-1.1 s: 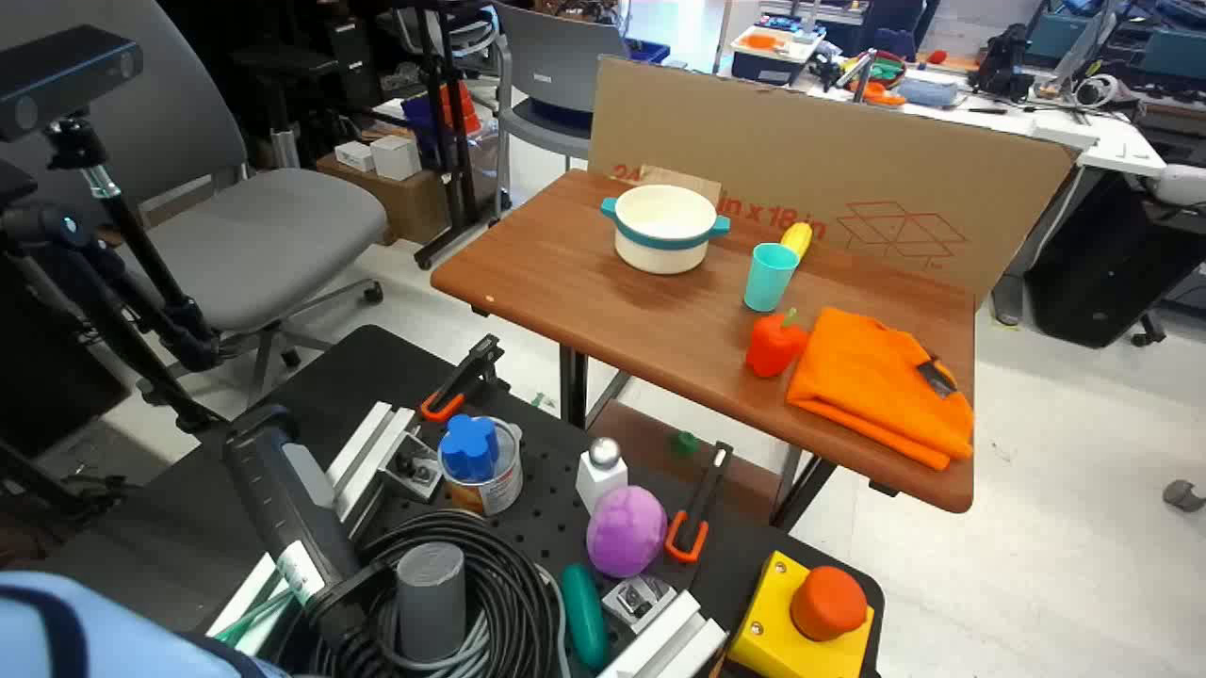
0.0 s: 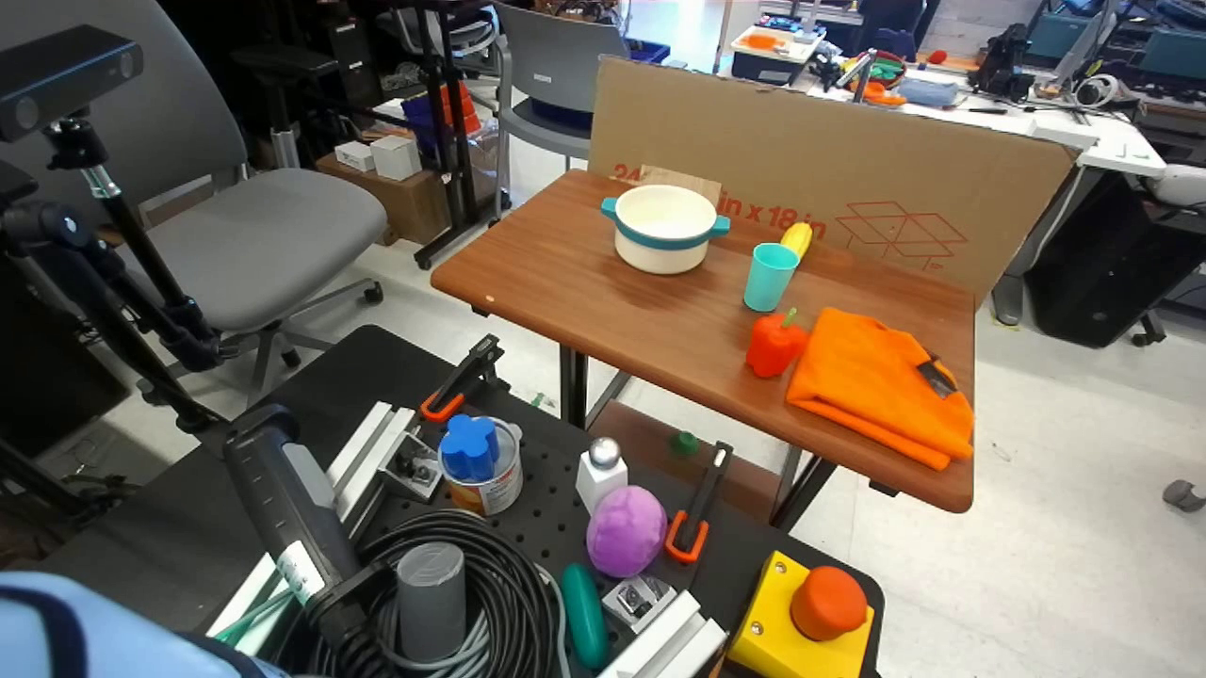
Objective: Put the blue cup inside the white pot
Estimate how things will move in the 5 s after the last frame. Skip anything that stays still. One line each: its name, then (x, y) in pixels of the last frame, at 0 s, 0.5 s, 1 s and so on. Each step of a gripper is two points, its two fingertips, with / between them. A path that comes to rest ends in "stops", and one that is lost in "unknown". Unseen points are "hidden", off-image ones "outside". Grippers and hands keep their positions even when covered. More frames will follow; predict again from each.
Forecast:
blue plastic cup: (769, 277) (769, 277) (769, 277) (769, 277) (769, 277) (769, 277) (769, 277) (764, 275) (751, 259) (740, 213) (717, 190)
gripper: (859, 12)/outside (863, 80)/(743, 49) (857, 159)/(758, 133) (835, 202)/(747, 183) (803, 229)/(722, 213) (784, 241)/(706, 224) (777, 253)/(701, 236) (754, 265)/(710, 255) (744, 256)/(741, 255) (743, 215)/(740, 215) (680, 137)/(677, 136)

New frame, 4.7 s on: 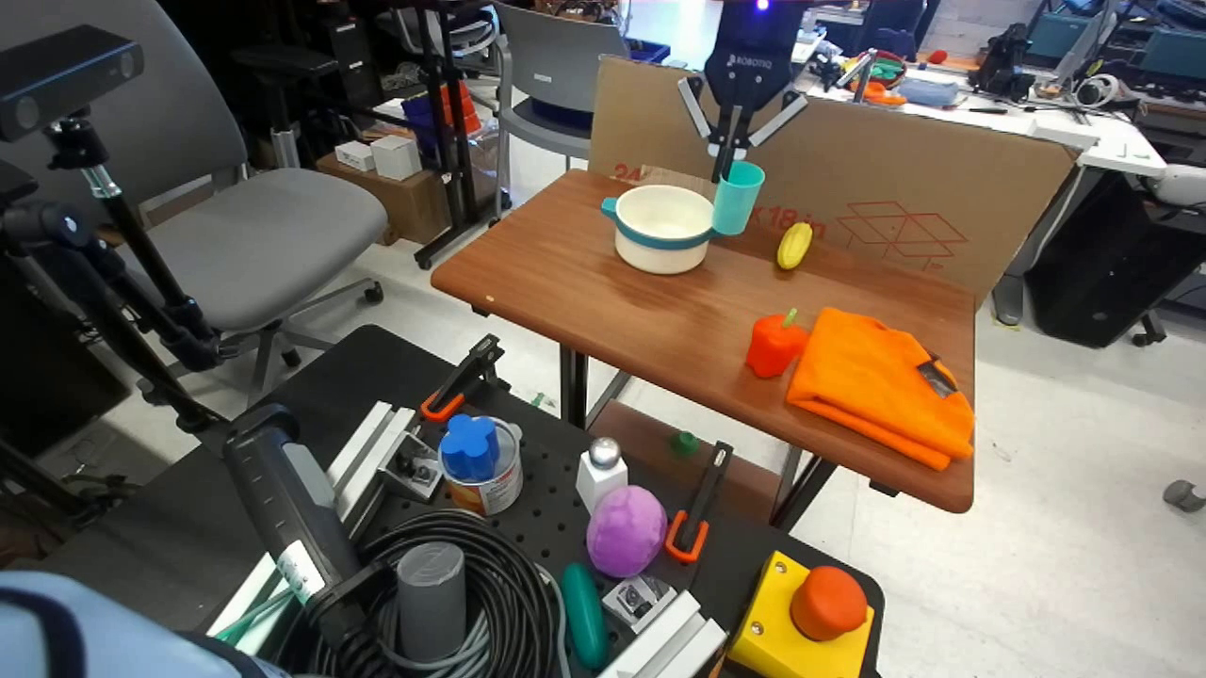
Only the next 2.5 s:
blue plastic cup: (737, 198) (708, 185) (679, 173) (675, 189) (675, 208) (675, 224)
gripper: (721, 184)/(719, 184) (669, 135)/(666, 134) (659, 155)/(657, 155) (659, 182)/(657, 182) (663, 202)/(660, 201) (677, 210)/(648, 206)

